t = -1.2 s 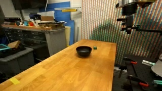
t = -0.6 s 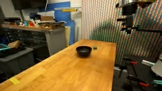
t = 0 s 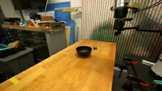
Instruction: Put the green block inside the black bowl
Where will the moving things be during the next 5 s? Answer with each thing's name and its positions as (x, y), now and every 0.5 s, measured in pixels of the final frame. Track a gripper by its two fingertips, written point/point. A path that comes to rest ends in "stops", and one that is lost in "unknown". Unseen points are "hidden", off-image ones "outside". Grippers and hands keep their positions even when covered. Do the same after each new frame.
green block: (95, 48) (95, 48) (95, 48) (95, 48) (95, 48) (95, 48) (96, 48) (95, 47) (95, 44) (93, 41) (88, 44)
gripper: (119, 34)/(116, 36) (107, 38)/(102, 39) (102, 40)/(95, 41) (101, 42)/(94, 43) (100, 44)/(94, 45) (100, 46)/(93, 47) (99, 48)/(94, 49) (97, 48)/(94, 48) (97, 45)/(94, 45) (94, 42)/(91, 42) (89, 43)/(86, 44)

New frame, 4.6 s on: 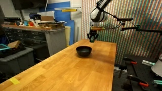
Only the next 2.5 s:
green block: (92, 41) (87, 44) (84, 47) (83, 50) (82, 52) (82, 53)
gripper: (93, 42)/(90, 42) (88, 44)/(85, 45) (86, 48)/(82, 49) (85, 48)/(80, 50) (86, 46)/(79, 47) (90, 40)/(84, 43)

